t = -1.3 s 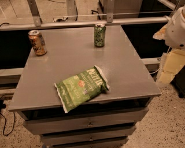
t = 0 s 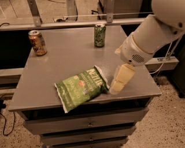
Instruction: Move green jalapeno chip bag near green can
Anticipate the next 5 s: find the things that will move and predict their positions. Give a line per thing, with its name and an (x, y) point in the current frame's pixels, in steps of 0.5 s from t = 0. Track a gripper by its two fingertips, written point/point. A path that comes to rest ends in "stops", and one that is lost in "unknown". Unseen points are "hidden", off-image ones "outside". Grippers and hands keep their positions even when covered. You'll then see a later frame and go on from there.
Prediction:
green jalapeno chip bag: (82, 88) (81, 88) (81, 88) (83, 86) (90, 81) (97, 76) (101, 72) (105, 67) (110, 55) (113, 46) (112, 43)
robot gripper: (113, 92)/(116, 52) (103, 93)/(107, 60) (93, 94)/(99, 69) (89, 92)/(95, 73) (97, 82)/(100, 69) (104, 72)/(106, 66) (109, 67)/(109, 63) (112, 62)/(113, 58) (117, 51)/(118, 47) (120, 43)/(120, 39) (119, 40)/(120, 37)

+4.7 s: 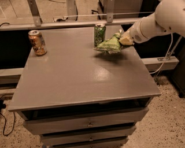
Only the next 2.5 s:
robot gripper: (119, 42)/(120, 38) (119, 40)/(119, 36) (116, 42)/(120, 34) (115, 46)/(123, 30) (120, 51)/(130, 27) (125, 55)/(137, 24)

